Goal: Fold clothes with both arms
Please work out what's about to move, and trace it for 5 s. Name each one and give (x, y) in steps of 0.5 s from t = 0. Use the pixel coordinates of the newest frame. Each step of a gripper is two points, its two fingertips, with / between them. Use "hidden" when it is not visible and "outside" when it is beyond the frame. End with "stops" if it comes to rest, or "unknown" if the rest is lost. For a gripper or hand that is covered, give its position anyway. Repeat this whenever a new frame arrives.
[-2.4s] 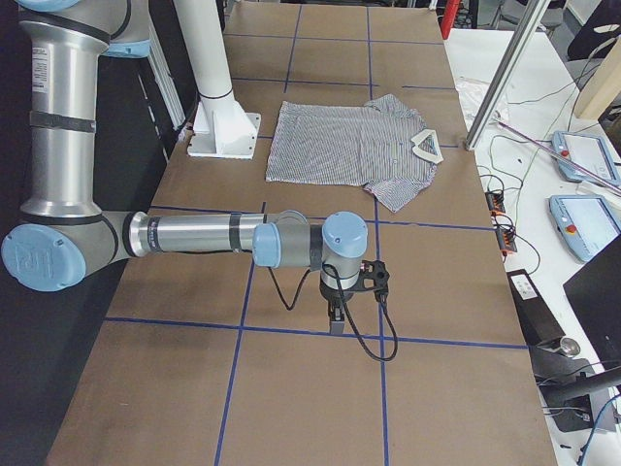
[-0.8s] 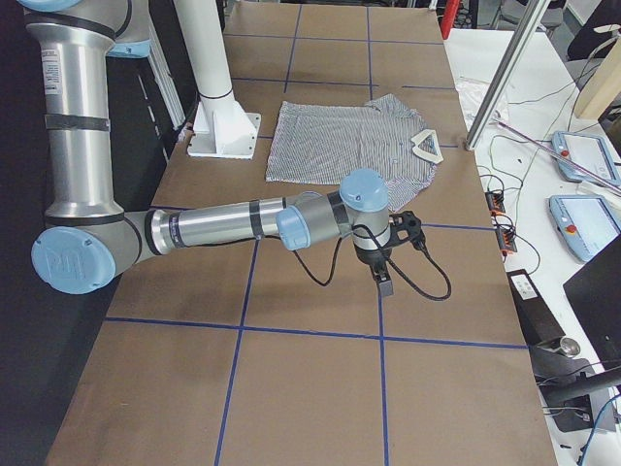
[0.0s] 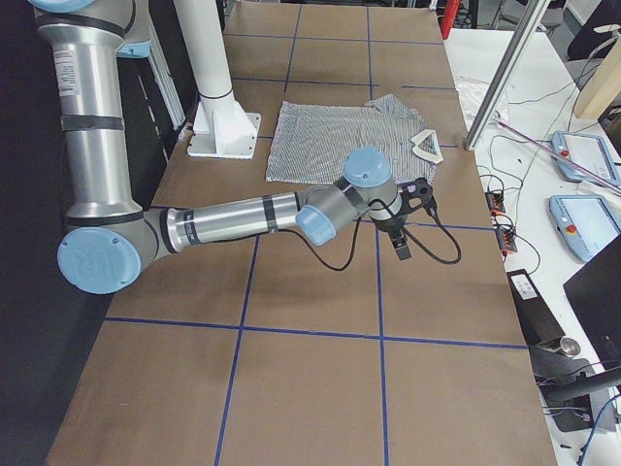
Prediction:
robot's right gripper: (399, 220)/(409, 248) (411, 180)/(417, 204) (405, 187)/(407, 200) (398, 199)/(400, 207) (396, 206)/(397, 215) (396, 203)/(398, 211) (395, 203)/(397, 211) (395, 205)/(396, 213) (395, 208)/(396, 213) (399, 201)/(399, 202) (399, 171)/(399, 171)

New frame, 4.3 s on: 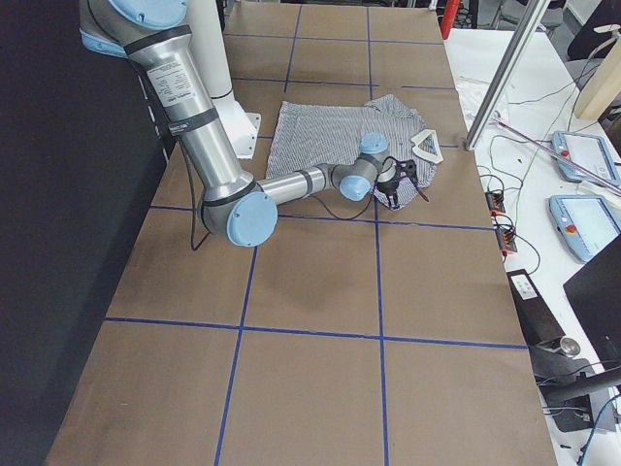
robot's left gripper: outside outside outside outside outside outside (394, 14)/(384, 21) (397, 47)/(392, 54) (399, 74)/(398, 79) (395, 87)/(395, 93) (393, 91)/(393, 97)
robot's right gripper: (397, 208)/(397, 208) (400, 182)/(400, 182) (398, 160)/(398, 160) (398, 154)/(398, 154) (396, 148)/(395, 151) (405, 139)/(404, 154) (417, 142)/(419, 160) (425, 156)/(432, 177) (419, 170)/(427, 192) (416, 173)/(425, 195) (415, 175)/(423, 197)

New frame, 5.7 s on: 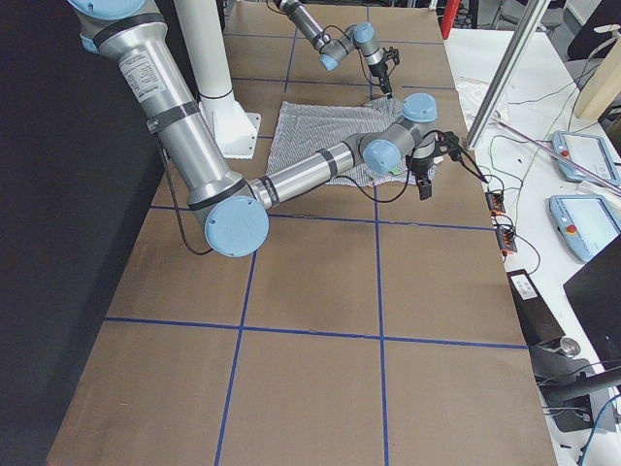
robot's left gripper: (390, 94)/(390, 99) (389, 96)/(389, 99) (390, 97)/(390, 97) (390, 104)/(390, 104) (394, 115)/(394, 115) (392, 120)/(392, 121) (388, 121)/(388, 126) (379, 106)/(377, 117) (359, 91)/(354, 100) (330, 94)/(324, 102) (305, 93)/(300, 101)
robot's right gripper: (415, 176)/(423, 198) (415, 177)/(423, 199) (415, 177)/(423, 199) (415, 177)/(423, 199) (415, 177)/(422, 200) (414, 179)/(422, 201) (414, 179)/(422, 201) (407, 163)/(412, 186) (363, 133)/(364, 155) (310, 138)/(307, 158) (288, 145)/(286, 165)

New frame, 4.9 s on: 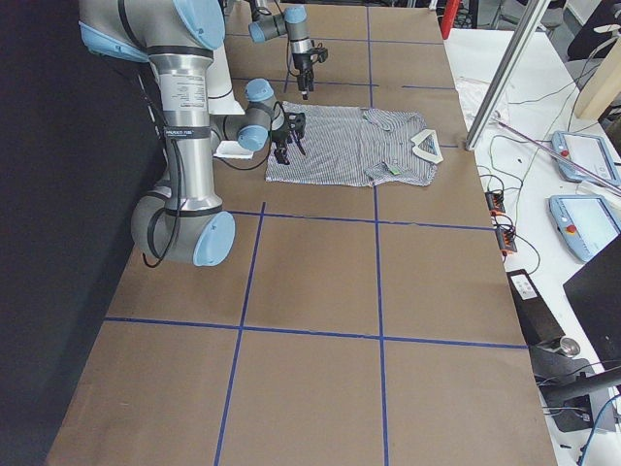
robot's left gripper: (312, 94)/(307, 101) (294, 96)/(290, 104) (285, 101)/(283, 107) (284, 102)/(282, 107) stops
robot's right gripper: (291, 144)/(288, 164) (288, 146)/(285, 165) (288, 146)/(285, 166) (288, 147)/(285, 167) (288, 148)/(285, 168) (288, 148)/(285, 168) (285, 152)/(280, 170) (274, 166)/(268, 176) (272, 171)/(266, 181) stops

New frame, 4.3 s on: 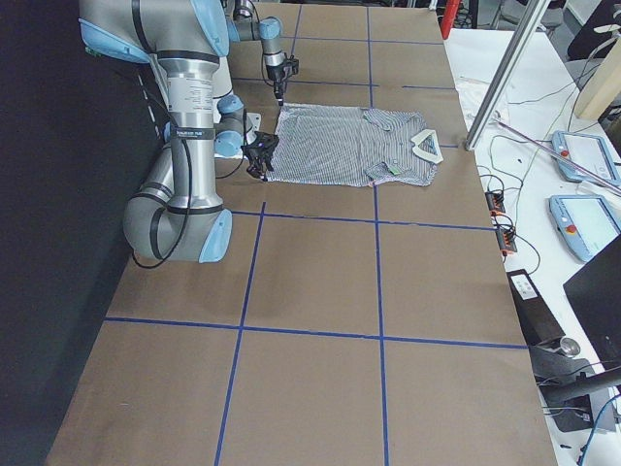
striped polo shirt: (351, 147) (351, 147) (351, 147) (349, 144) (343, 140) (335, 136) (335, 135) (345, 138) (354, 140) stops
robot's left gripper: (282, 107)/(282, 107) (282, 107)/(281, 107) (281, 107)/(281, 107) (281, 107)/(281, 107) (271, 85)/(271, 85) (267, 55)/(267, 55) (294, 52)/(294, 52) (328, 57)/(327, 57) (360, 71)/(359, 72) (378, 87)/(378, 87) (381, 93)/(381, 93)
robot's right gripper: (272, 172)/(266, 181) (271, 174)/(266, 182) (271, 174)/(268, 179) (275, 175)/(275, 176) (271, 152)/(271, 153) (259, 129)/(258, 129) (282, 119)/(282, 120) (328, 122)/(328, 122) (363, 142)/(363, 142) (382, 163)/(382, 163) (387, 171)/(387, 172)

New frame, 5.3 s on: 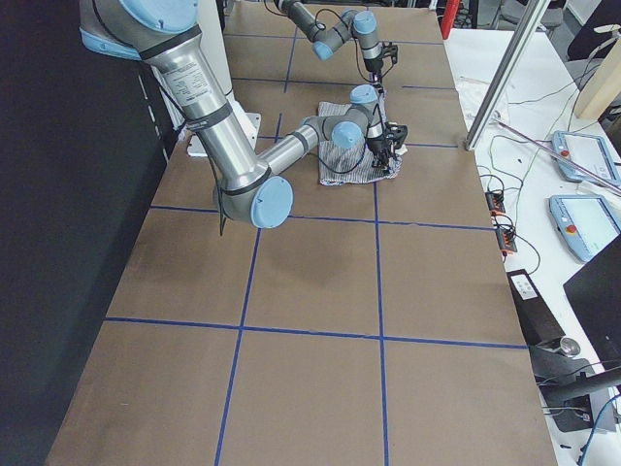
robot's left gripper: (381, 94)/(380, 94) (377, 83)/(374, 92) (346, 86)/(342, 95) (324, 104)/(322, 109) (322, 106)/(321, 110) (321, 108)/(321, 108) (331, 101)/(331, 101) (344, 92)/(342, 97) (345, 87)/(340, 96) (345, 83)/(339, 93) (345, 82)/(339, 91)
robot's right gripper: (388, 173)/(387, 174) (392, 161)/(388, 174) (389, 154)/(386, 172) (388, 153)/(385, 171) (388, 153)/(385, 171) (388, 153)/(385, 172) (389, 154)/(386, 172) (390, 154)/(387, 172) (393, 155)/(390, 173) (393, 156)/(391, 174) (396, 160)/(395, 178)

